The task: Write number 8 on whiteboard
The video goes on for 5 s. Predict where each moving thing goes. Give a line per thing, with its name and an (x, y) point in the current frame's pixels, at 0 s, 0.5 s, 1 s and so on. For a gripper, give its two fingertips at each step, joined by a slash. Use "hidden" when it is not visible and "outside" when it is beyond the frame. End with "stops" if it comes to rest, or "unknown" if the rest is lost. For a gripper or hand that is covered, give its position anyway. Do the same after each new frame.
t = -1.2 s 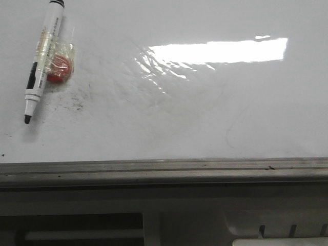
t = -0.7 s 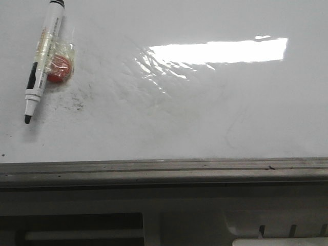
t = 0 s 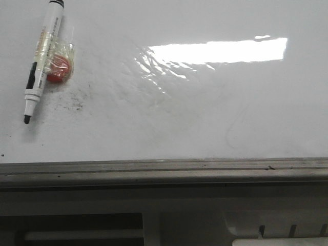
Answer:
white marker with taped red magnet: (48, 60) (48, 60) (48, 60) (48, 60) (48, 60) (48, 60) (48, 60) (48, 59) (49, 57) (92, 58) (113, 51)
left gripper: outside outside outside outside outside outside outside outside (51, 80)/(39, 71) (86, 89)/(72, 73) outside
right gripper: outside outside outside outside outside outside outside outside outside (281, 49)/(276, 33) (252, 38)/(241, 25)

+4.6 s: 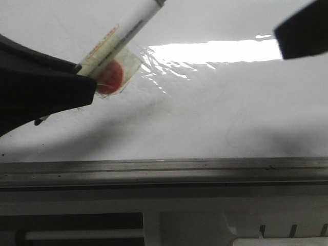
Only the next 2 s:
white marker with taped red magnet: (103, 58) (115, 49) (128, 39) (140, 30) (151, 10)
right gripper: (281, 49)/(276, 33) (244, 36)/(233, 24) (208, 22)/(190, 14) (171, 9)/(147, 5) outside

